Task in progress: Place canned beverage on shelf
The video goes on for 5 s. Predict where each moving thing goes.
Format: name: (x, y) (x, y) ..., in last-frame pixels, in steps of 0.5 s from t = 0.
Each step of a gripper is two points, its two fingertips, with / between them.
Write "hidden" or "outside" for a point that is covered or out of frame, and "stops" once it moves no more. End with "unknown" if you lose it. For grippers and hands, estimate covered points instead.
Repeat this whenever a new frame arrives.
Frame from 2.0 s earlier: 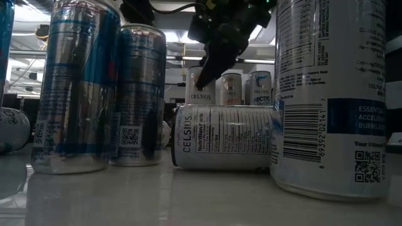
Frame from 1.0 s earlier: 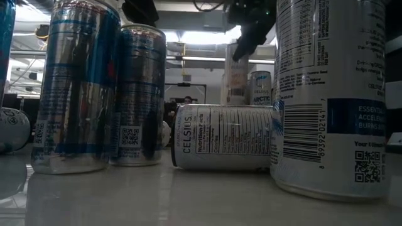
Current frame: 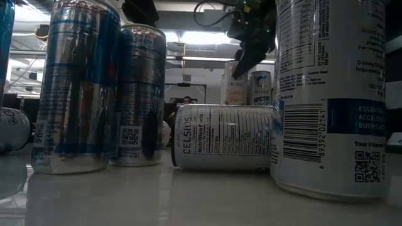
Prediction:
robot's left gripper: (159, 36)/(157, 21) (159, 36)/(157, 21) (159, 36)/(157, 21) (159, 36)/(158, 21) (159, 36)/(159, 21) (161, 35)/(161, 19) (162, 34)/(161, 19) (162, 34)/(161, 19) (164, 32)/(165, 13) outside outside
robot's right gripper: (234, 72)/(231, 76) (235, 72)/(231, 77) (234, 72)/(231, 77) (234, 77)/(231, 81) (234, 78)/(231, 82) (228, 66)/(226, 71) (232, 28)/(224, 43) outside/(225, 7) outside outside outside

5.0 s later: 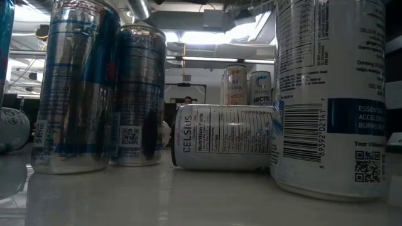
white and blue Celsius Arctic can: (330, 74) (330, 74) (330, 74) (330, 74) (331, 74) (338, 74) (343, 74) (339, 30) (299, 4) (264, 19) (257, 55)
robot's left gripper: outside outside outside outside outside outside outside outside outside outside (189, 7)/outside
robot's right gripper: outside outside outside outside outside outside outside outside outside outside (254, 19)/(241, 31)

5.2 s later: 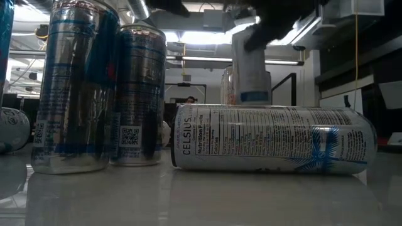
white and blue Celsius Arctic can: (251, 72) (255, 104) (250, 109) (250, 109) (252, 109) (253, 109) (253, 109) (250, 109) (247, 109) stops
robot's left gripper: (191, 16)/(200, 1) (200, 50)/(211, 43) (205, 65)/(217, 61) (206, 64)/(218, 59) (206, 64)/(218, 59) (212, 73)/(225, 67) (224, 90)/(241, 86) (221, 90)/(238, 89) (212, 88)/(230, 91) (207, 92)/(221, 98) (213, 89)/(227, 94)
robot's right gripper: (243, 44)/(235, 54) (242, 75)/(242, 82) (239, 82)/(241, 90) (240, 82)/(242, 90) (243, 83)/(244, 93) (245, 68)/(245, 82) (267, 68)/(262, 83) (276, 63)/(264, 83) (291, 45)/(266, 74) (290, 45)/(268, 71) (271, 62)/(262, 75)

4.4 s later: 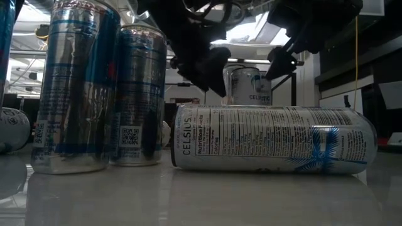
robot's left gripper: (208, 91)/(224, 96) (211, 91)/(225, 96) (215, 87)/(231, 91) (213, 89)/(229, 93) (210, 86)/(225, 90) (201, 63)/(213, 62) (190, 33)/(200, 25) (165, 28)/(171, 19) (166, 51)/(170, 39) stops
robot's right gripper: (293, 44)/(268, 73) (273, 59)/(263, 72) (276, 62)/(261, 78) (287, 49)/(263, 73) (289, 58)/(266, 78) (289, 52)/(270, 70) (276, 37)/(259, 56) (267, 14)/(253, 38) outside/(245, 19) outside/(232, 25) (238, 14)/(230, 39)

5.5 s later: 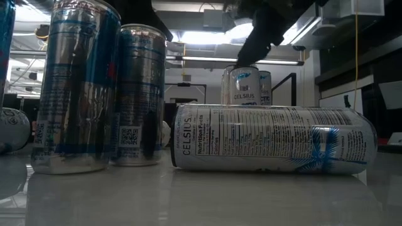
white and blue Celsius Arctic can: (245, 109) (245, 109) (245, 109) (251, 100) (258, 90) (264, 84) (267, 89) (268, 96) (266, 95) stops
robot's right gripper: (239, 53)/(237, 66) (241, 80)/(238, 88) (236, 77)/(240, 89) (237, 79)/(240, 88) (246, 68)/(248, 77) (261, 52)/(262, 61) (263, 63)/(263, 69) (265, 71)/(264, 77) (262, 70)/(262, 75) (262, 69)/(262, 76) (259, 75)/(260, 81)

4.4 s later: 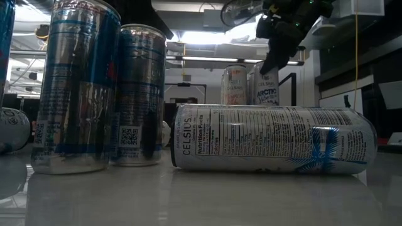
robot's right gripper: (262, 69)/(262, 76) (260, 74)/(260, 80) (259, 75)/(260, 81) (260, 76)/(260, 83) (260, 76)/(261, 84) (260, 75)/(261, 83) (266, 42)/(266, 55) (271, 4)/(263, 29) (274, 31)/(265, 49) (270, 75)/(267, 79) (267, 77)/(267, 78)

